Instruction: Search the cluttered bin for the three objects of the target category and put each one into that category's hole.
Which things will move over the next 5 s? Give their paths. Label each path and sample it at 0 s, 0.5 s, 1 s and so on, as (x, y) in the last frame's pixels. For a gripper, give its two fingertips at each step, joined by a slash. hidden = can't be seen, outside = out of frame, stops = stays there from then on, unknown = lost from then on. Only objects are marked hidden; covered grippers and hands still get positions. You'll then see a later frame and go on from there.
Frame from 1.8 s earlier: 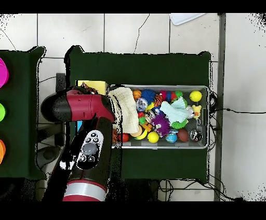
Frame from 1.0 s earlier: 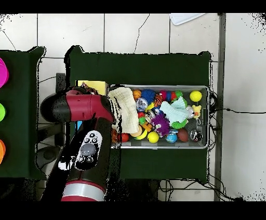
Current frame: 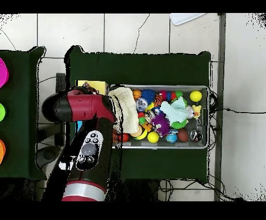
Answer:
gripper: (93, 88)/(93, 88) (96, 90)/(96, 90) (99, 95)/(99, 95) (100, 95)/(100, 95) (99, 96)/(99, 96) (96, 97)/(96, 97) (91, 98)/(91, 98) (93, 99)/(93, 99) (96, 96)/(96, 96) (98, 93)/(98, 93) (98, 92)/(98, 92)

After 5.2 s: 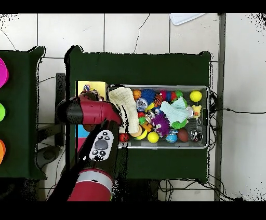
gripper: (98, 94)/(98, 94) (93, 99)/(93, 99) (87, 104)/(87, 104) (81, 105)/(81, 105) (73, 95)/(73, 95) (68, 79)/(68, 79) (75, 73)/(75, 73) (79, 68)/(79, 68) (81, 67)/(81, 67) (85, 68)/(85, 68) (94, 64)/(94, 64)

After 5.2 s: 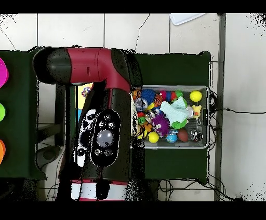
gripper: (95, 62)/(95, 62) (97, 63)/(97, 63) (97, 63)/(97, 63) (99, 67)/(99, 67) (102, 72)/(102, 72) (99, 75)/(99, 75) (99, 78)/(99, 78) (101, 82)/(101, 82) (96, 85)/(96, 85) (92, 86)/(92, 86) (91, 86)/(91, 86)

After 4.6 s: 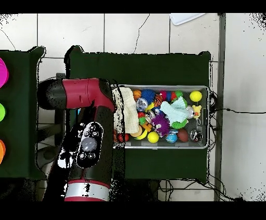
gripper: (91, 86)/(91, 86) (91, 86)/(91, 86) (91, 84)/(91, 84) (92, 86)/(92, 86) (94, 91)/(94, 91) (94, 91)/(94, 91) (93, 91)/(93, 91) (92, 91)/(92, 91) (91, 91)/(91, 91) (91, 93)/(91, 93) (92, 95)/(92, 95)

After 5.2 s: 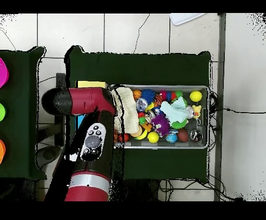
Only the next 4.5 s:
gripper: (93, 96)/(93, 96) (95, 99)/(95, 99) (95, 98)/(95, 98) (94, 96)/(94, 96) (93, 94)/(93, 94) (92, 97)/(92, 97) (89, 100)/(89, 100) (85, 97)/(85, 97) (90, 90)/(90, 90) (106, 75)/(106, 75)

